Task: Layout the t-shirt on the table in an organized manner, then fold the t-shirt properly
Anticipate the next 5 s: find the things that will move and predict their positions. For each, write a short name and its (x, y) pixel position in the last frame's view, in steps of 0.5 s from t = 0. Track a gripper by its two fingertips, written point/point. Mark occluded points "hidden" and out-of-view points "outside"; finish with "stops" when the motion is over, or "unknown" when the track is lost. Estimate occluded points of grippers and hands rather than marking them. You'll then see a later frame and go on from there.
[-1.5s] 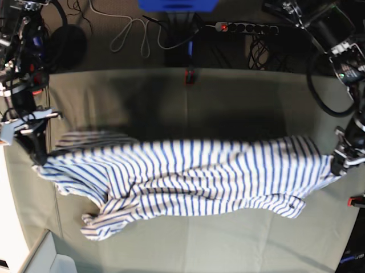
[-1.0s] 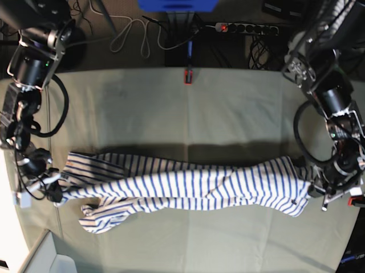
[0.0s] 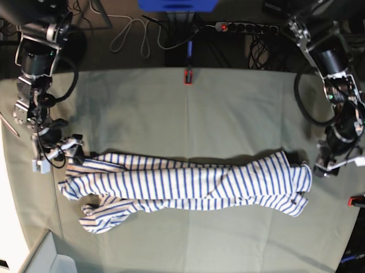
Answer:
blue-and-white striped t-shirt: (184, 188) (179, 180) (174, 172) (168, 164) (168, 163) (168, 162) (168, 166) (166, 183) (169, 196) (181, 190) (171, 184)
robot's left gripper: (325, 158)/(319, 175) (335, 134)/(330, 152) (332, 135)/(328, 152) (332, 136)/(328, 153) (291, 151)/(283, 167) (277, 156)/(267, 171) (271, 178)/(271, 179) (279, 236)/(279, 236) (289, 269)/(289, 269) (315, 243)/(314, 243) (294, 248)/(293, 253)
robot's right gripper: (81, 163)/(64, 160) (83, 164)/(78, 163) (60, 147)/(58, 147) (2, 120)/(1, 120) (15, 118)/(14, 118) (15, 118)/(14, 118) (19, 117)/(19, 116) (19, 119)/(18, 118) (12, 129)/(11, 129) outside (0, 149)/outside

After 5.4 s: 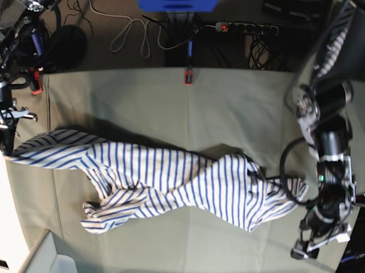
blue-and-white striped t-shirt: (163, 180) (163, 179) (163, 179) (163, 179) (163, 179) (166, 180) (173, 176) (185, 161) (170, 174) (178, 165) (189, 158)
robot's left gripper: (304, 232)/(296, 257) (280, 184)/(268, 195) (268, 170)/(260, 177) (265, 172)/(256, 179) (263, 167)/(254, 173) (259, 167)/(258, 167) (308, 163)/(307, 163) (307, 99)/(306, 99) (308, 174)/(308, 174) (308, 131)/(308, 132) (306, 102)/(306, 103)
robot's right gripper: (10, 153)/(9, 152) (16, 153)/(15, 153) (17, 150)/(15, 150) (17, 151)/(16, 150) (17, 151)/(16, 150) (15, 151)/(14, 150) (2, 154)/(1, 153) (1, 153)/outside (16, 175)/(15, 175) (19, 153)/(18, 153) (22, 147)/(20, 147)

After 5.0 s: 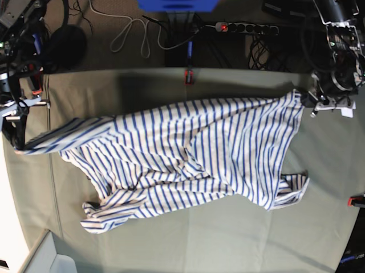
robot's left gripper: (306, 102)/(306, 103) (304, 99)/(303, 100) (305, 107)/(299, 119) (286, 115)/(277, 127) (283, 118)/(273, 130) (276, 120)/(270, 127) (279, 127)/(278, 128) (292, 142)/(291, 142) (315, 161)/(315, 162) (318, 144)/(308, 157) (314, 111)/(303, 124)

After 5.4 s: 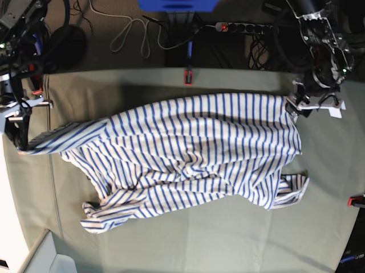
blue-and-white striped t-shirt: (190, 153) (187, 156) (177, 172) (171, 211) (175, 248) (174, 258) (161, 255) (165, 219) (175, 190) (177, 169) (176, 156)
robot's left gripper: (301, 98)/(291, 111) (288, 110)/(286, 113) (329, 156)/(328, 157) (326, 272)/(325, 272) outside outside outside (308, 230)/(307, 231) (325, 152)/(324, 153) (334, 110)/(333, 111) (322, 91)/(321, 93)
robot's right gripper: (25, 147)/(23, 147) (24, 146)/(22, 146) (22, 149)/(21, 149) (6, 252)/(5, 252) outside outside outside (17, 224)/(16, 224) outside (7, 108)/(6, 108) (8, 96)/(7, 96)

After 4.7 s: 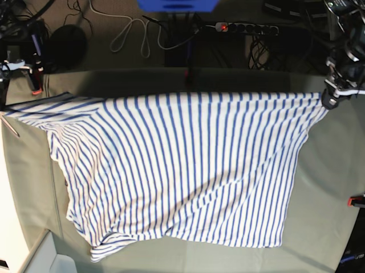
blue-and-white striped t-shirt: (177, 162) (176, 158) (174, 171) (172, 179) (171, 182) stops
robot's left gripper: (329, 103)/(329, 104) (320, 90)/(320, 91) (319, 115)/(319, 116) (311, 149)/(310, 150) (301, 175)/(301, 176) (307, 174)/(302, 180) (315, 158)/(302, 173) (300, 135)/(288, 149) (299, 132)/(287, 145) (298, 131)/(293, 136) (296, 132)/(295, 133)
robot's right gripper: (2, 106)/(1, 106) (11, 93)/(10, 93) (16, 119)/(15, 118) (23, 152)/(22, 152) (39, 176)/(38, 176) (52, 178)/(49, 178) (42, 174)/(26, 173) (42, 150)/(26, 149) (47, 136)/(32, 134) (50, 135)/(36, 132) (55, 131)/(42, 128)

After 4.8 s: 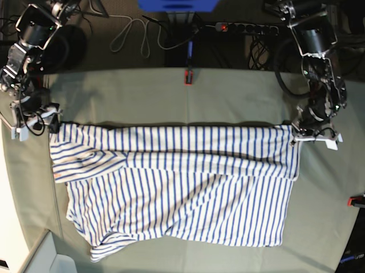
blue-and-white striped t-shirt: (173, 184) (173, 184) (173, 184) (172, 190) (171, 186) (170, 174) (170, 157) (170, 144) (171, 142) (172, 140) (172, 138)
robot's left gripper: (296, 132)/(295, 133) (296, 131)/(295, 133) (296, 131)/(295, 132) (297, 128)/(296, 129) (318, 180)/(317, 181) (311, 139)/(310, 140) (318, 111)/(317, 112) (318, 90)/(317, 91) (315, 89)/(314, 90) (327, 93)/(316, 103) (350, 132)/(338, 143)
robot's right gripper: (56, 131)/(42, 128) (51, 139)/(37, 137) (61, 131)/(48, 128) (48, 146)/(46, 146) (29, 184)/(27, 183) (38, 142)/(36, 142) (26, 101)/(24, 101) (28, 86)/(26, 85) (37, 83)/(35, 83) (23, 82)/(10, 78) (4, 94)/outside

